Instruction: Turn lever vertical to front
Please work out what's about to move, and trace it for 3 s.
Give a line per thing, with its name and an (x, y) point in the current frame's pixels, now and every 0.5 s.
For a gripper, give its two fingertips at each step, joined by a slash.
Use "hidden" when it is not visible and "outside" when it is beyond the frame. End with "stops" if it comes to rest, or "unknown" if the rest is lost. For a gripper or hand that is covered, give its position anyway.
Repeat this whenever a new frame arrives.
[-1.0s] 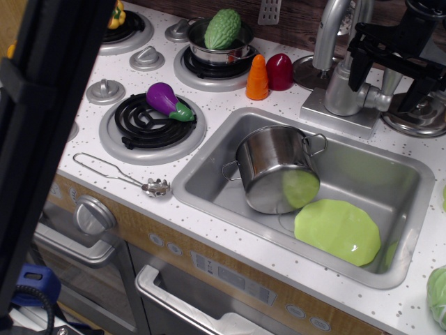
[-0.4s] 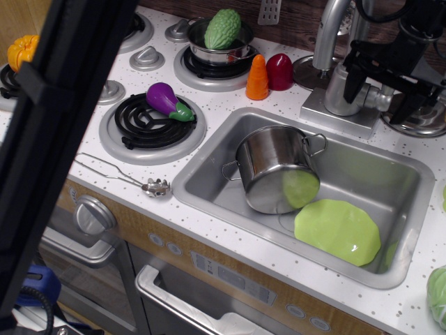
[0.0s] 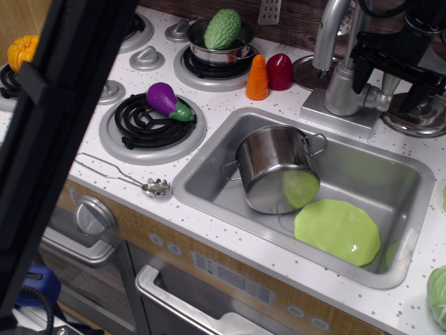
silver faucet lever: (388, 87) (388, 87) (388, 87) (388, 87) (386, 93) (381, 104) (377, 113)
black robot gripper: (357, 93)/(403, 113) (361, 84)/(405, 105) (367, 83)/(402, 100) (371, 84)/(400, 97) (369, 100)/(397, 109) (363, 125)/(390, 130) (360, 139)/(386, 143)

